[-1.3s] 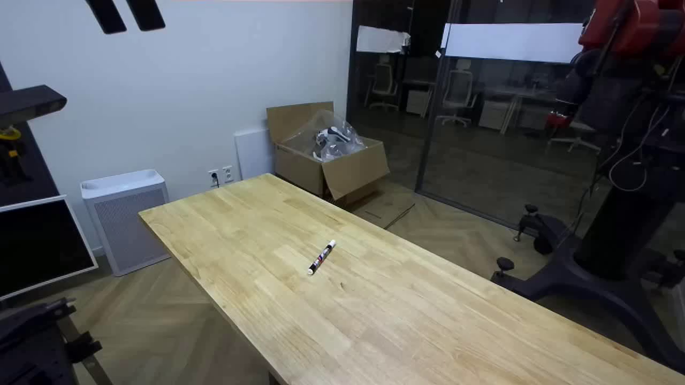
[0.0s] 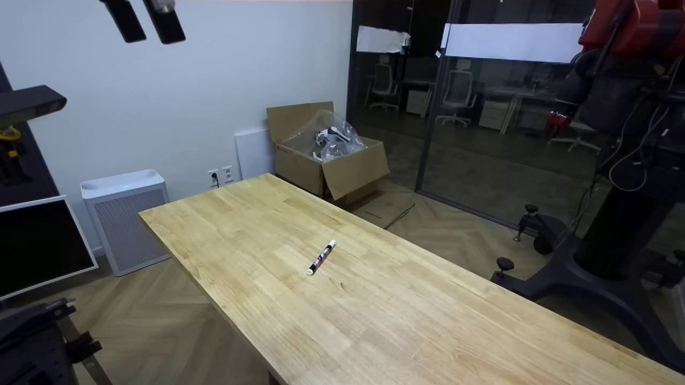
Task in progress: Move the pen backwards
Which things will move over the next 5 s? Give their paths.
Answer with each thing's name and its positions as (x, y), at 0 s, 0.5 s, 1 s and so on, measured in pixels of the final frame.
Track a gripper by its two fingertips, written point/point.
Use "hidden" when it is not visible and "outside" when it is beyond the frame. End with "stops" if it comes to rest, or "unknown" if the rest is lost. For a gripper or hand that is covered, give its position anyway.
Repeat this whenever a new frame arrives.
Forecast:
gripper: (177, 39)/(141, 39) (271, 136)/(234, 122) (277, 183)/(236, 175) (290, 182)/(249, 176) (346, 199)/(307, 198) (341, 225)/(309, 215) (340, 230)/(309, 219) (333, 253)/(302, 241) (344, 260)/(313, 251) (339, 255)/(316, 251) (334, 251)/(326, 250)

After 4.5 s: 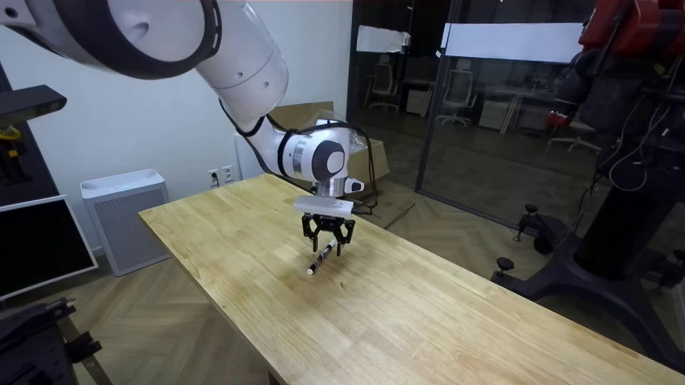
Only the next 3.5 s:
black and white marker pen: (321, 257) (324, 257) (327, 257) (333, 266) (315, 287) (312, 297) (312, 306) (311, 312)
gripper: (339, 254)/(316, 251) (333, 251)/(327, 250) (334, 251)/(329, 249) (345, 256)/(341, 254) (329, 282)/(325, 277) (323, 301)/(319, 295) (328, 311)/(316, 288) (333, 287)/(313, 264)

